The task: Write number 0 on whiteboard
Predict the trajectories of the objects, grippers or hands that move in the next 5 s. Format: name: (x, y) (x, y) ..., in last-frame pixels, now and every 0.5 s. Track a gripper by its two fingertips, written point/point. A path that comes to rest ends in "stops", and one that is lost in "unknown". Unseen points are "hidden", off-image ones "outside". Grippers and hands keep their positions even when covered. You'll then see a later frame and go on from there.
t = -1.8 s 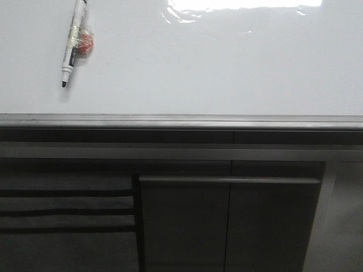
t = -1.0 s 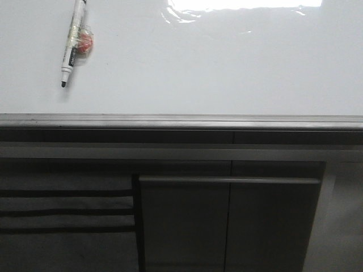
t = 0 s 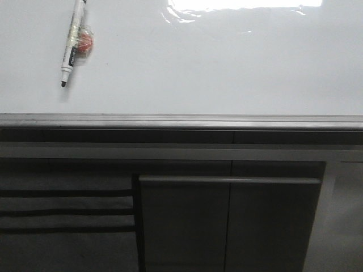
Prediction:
white marker with taped red magnet: (75, 40) (75, 40) (75, 40) (75, 41) (75, 41) (126, 63) (151, 62) (159, 51) (164, 47) (186, 22) (261, 9)
robot's left gripper: outside outside (31, 41)/(52, 41) (65, 57)/(83, 58) (71, 64)/(76, 65) (82, 98)/(84, 103) (119, 87)/(118, 93) (122, 84)/(121, 90) (129, 77)/(129, 83) (125, 66)/(127, 81) outside
robot's right gripper: outside outside outside outside outside outside (240, 14)/(237, 9) (172, 28)/(177, 20) (175, 28)/(177, 22) (184, 24)/(185, 22) outside

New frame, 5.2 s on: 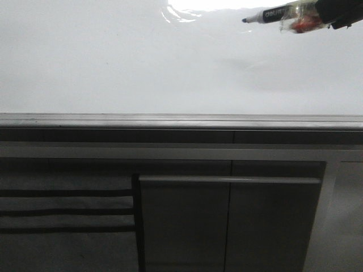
white marker with taped red magnet: (302, 12) (250, 20) (229, 44) (222, 44) (219, 40) (219, 32) (219, 24) (207, 25) (142, 37) (78, 49) (78, 50)
robot's left gripper: outside outside outside outside outside (164, 25)/(179, 45) (185, 51)/(196, 68) (176, 59)/(179, 63) (75, 62)/(80, 63) (71, 67)/(84, 68) (30, 7)/(48, 8)
robot's right gripper: outside (257, 4)/(264, 6) (228, 32)/(234, 33) (233, 19)/(239, 21) (254, 25)/(256, 24) (250, 9)/(246, 3) (241, 1)/outside outside outside outside outside

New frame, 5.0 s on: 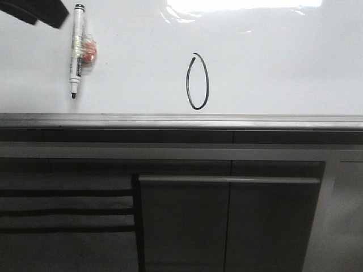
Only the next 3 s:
robot's left gripper: (30, 7)/(48, 8) outside outside outside outside stops

